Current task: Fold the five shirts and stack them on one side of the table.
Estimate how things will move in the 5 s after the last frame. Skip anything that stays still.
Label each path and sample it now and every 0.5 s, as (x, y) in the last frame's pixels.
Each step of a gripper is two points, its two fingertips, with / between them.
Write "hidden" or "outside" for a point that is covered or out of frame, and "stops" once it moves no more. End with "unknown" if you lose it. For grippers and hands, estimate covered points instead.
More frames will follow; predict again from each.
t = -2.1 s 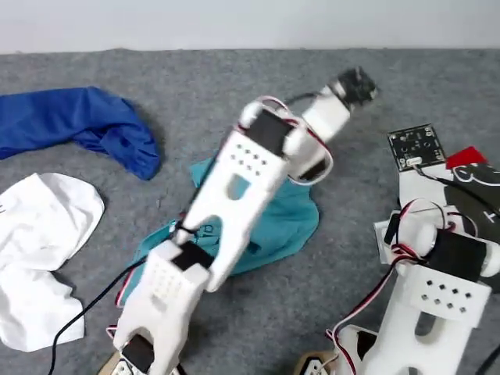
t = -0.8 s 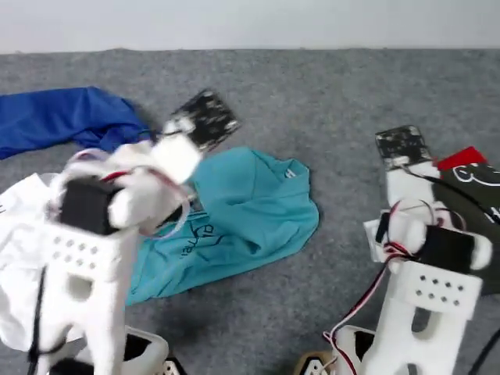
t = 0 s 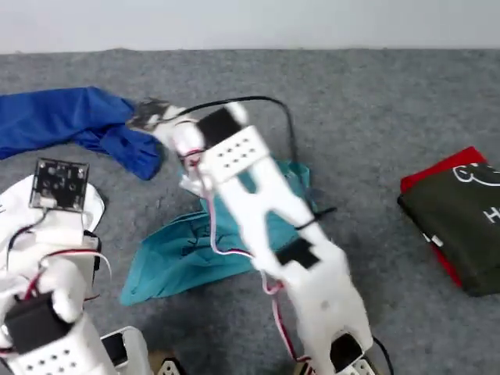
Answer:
teal printed shirt: (231, 223) (231, 223) (231, 223) (230, 224) (235, 221) (247, 233) (265, 250) (271, 244) (277, 242) stops
left gripper: (70, 262)/(84, 265) (76, 268)/(88, 269) (77, 269)/(88, 270) (77, 269)/(88, 270) (77, 269)/(88, 270) (77, 269)/(88, 270) (99, 258)/(112, 261) (115, 248)/(133, 253) (125, 255)/(146, 264) (128, 274)/(151, 284) (131, 288)/(155, 297)
right gripper: (194, 181)/(209, 164) (189, 187)/(204, 168) (195, 180)/(204, 168) (211, 157)/(216, 152) (271, 126)/(278, 122) (362, 172)/(370, 170) (410, 216)/(418, 216) (366, 134)/(374, 132) (348, 129)/(359, 127) (333, 145)/(350, 137) (294, 210)/(310, 197)

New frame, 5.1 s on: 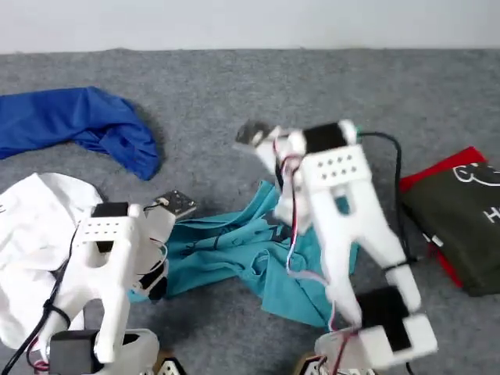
teal printed shirt: (277, 242) (273, 242) (272, 238) (271, 233) (266, 227) (259, 221) (259, 223) (259, 223) (259, 220) (259, 220) (265, 219)
left gripper: (131, 291)/(155, 299) (133, 291)/(139, 294) (133, 291)/(139, 294) (133, 291)/(139, 294) (133, 291)/(139, 294) (133, 291)/(139, 294) (133, 291)/(139, 294) (133, 291)/(139, 294) (133, 291)/(139, 294) (133, 281)/(140, 284) (142, 260)/(152, 265)
right gripper: (284, 225)/(301, 211) (273, 284)/(286, 272) (265, 310)/(271, 302) (268, 297)/(272, 291) (285, 248)/(291, 242) (309, 187)/(316, 183) (297, 205)/(311, 196) (289, 207)/(304, 196) (296, 185)/(304, 179) (313, 185)/(320, 179) (333, 172)/(341, 168)

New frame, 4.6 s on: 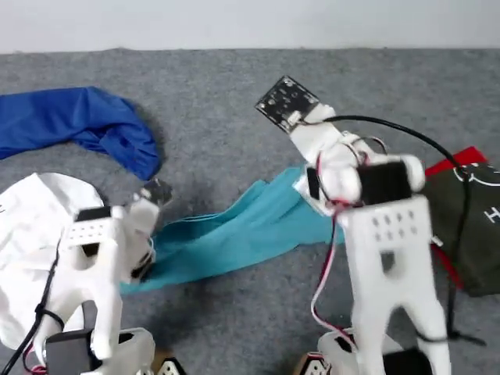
teal printed shirt: (259, 220) (266, 219) (273, 218) (275, 218) (281, 217) (288, 216) (292, 215) (297, 214) (301, 213) (278, 225) (256, 238)
left gripper: (133, 279)/(140, 282) (144, 256)/(155, 261) (155, 233)/(170, 240) (204, 274)/(211, 292) (241, 285)/(250, 307) (246, 290)/(258, 310) (235, 285)/(244, 301) (210, 258)/(218, 268) (184, 231)/(191, 236) (132, 210)/(143, 221) (79, 188)/(94, 206)
right gripper: (316, 186)/(323, 180) (337, 169)/(345, 165) (359, 152)/(367, 149) (352, 154)/(360, 151) (367, 152)/(375, 149) (382, 152)/(390, 150) (387, 156)/(395, 153) (384, 164)/(392, 161) (380, 172)/(388, 170) (411, 192)/(424, 192) (442, 213)/(459, 214)

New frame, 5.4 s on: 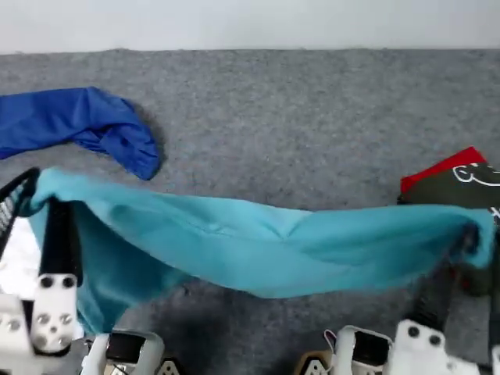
teal printed shirt: (238, 248) (252, 210) (265, 172) (254, 143) (246, 128) (241, 125) (238, 152) (237, 170) (237, 179) (237, 184) (237, 184)
left gripper: (37, 171)/(55, 194) (70, 130)/(87, 149) (103, 88)/(119, 105) (135, 58)/(143, 61) (137, 33)/(145, 36) (136, 26)/(144, 29) (135, 76)/(143, 79) (132, 110)/(140, 113) (132, 138)/(139, 142) (127, 175)/(134, 178) (127, 178)/(134, 181)
right gripper: (467, 229)/(487, 231) (450, 147)/(465, 147) (432, 65)/(443, 62) (399, 29)/(408, 27) (372, 11)/(380, 10) (343, 9)/(352, 7) (332, 74)/(340, 72) (333, 117)/(341, 113) (334, 161)/(341, 157) (322, 212)/(329, 207) (309, 228)/(316, 224)

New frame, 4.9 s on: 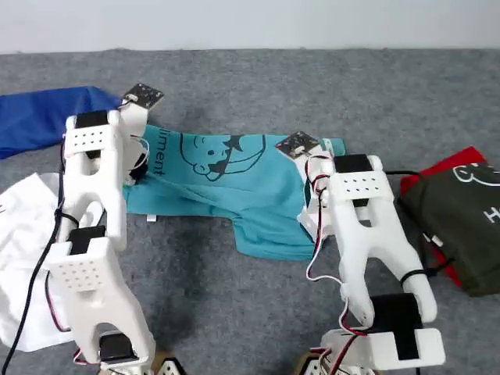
left gripper: (127, 179)/(134, 182) (127, 172)/(135, 176) (126, 184)/(134, 188) (122, 172)/(135, 177) (119, 167)/(137, 173) (119, 181)/(138, 188) (119, 168)/(134, 173) (119, 156)/(130, 159) (120, 137)/(131, 138) (106, 137)/(124, 136) (100, 171)/(122, 170)
right gripper: (312, 229)/(319, 224) (298, 226)/(305, 221) (298, 234)/(305, 230) (310, 227)/(317, 222) (322, 217)/(331, 213) (337, 205)/(348, 203) (337, 205)/(348, 203) (337, 205)/(348, 203) (337, 205)/(348, 203) (322, 208)/(336, 203) (314, 215)/(331, 208)

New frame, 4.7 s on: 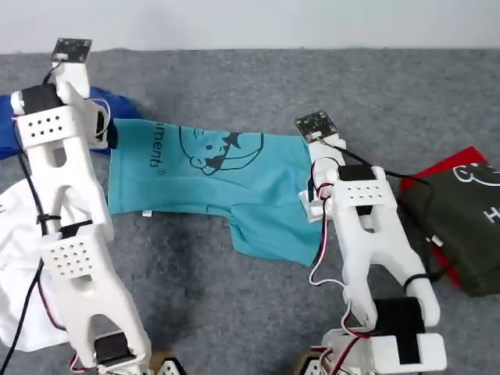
teal printed shirt: (230, 180) (230, 180) (230, 180) (231, 180) (232, 180) (233, 182) (236, 187) stops
left gripper: (95, 148)/(114, 147) (103, 186)/(127, 186) (110, 200)/(134, 201) (115, 202)/(134, 203) (120, 200)/(132, 202) (123, 199)/(131, 201) (121, 201)/(129, 203) (121, 203)/(130, 205) (118, 187)/(132, 189) (113, 162)/(130, 164) (119, 155)/(136, 158)
right gripper: (312, 209)/(329, 203) (315, 218)/(333, 211) (315, 216)/(330, 209) (315, 216)/(327, 210) (315, 216)/(325, 211) (317, 217)/(325, 212) (326, 220)/(334, 215) (327, 225)/(336, 220) (323, 214)/(337, 207) (288, 244)/(304, 233) (280, 279)/(292, 263)

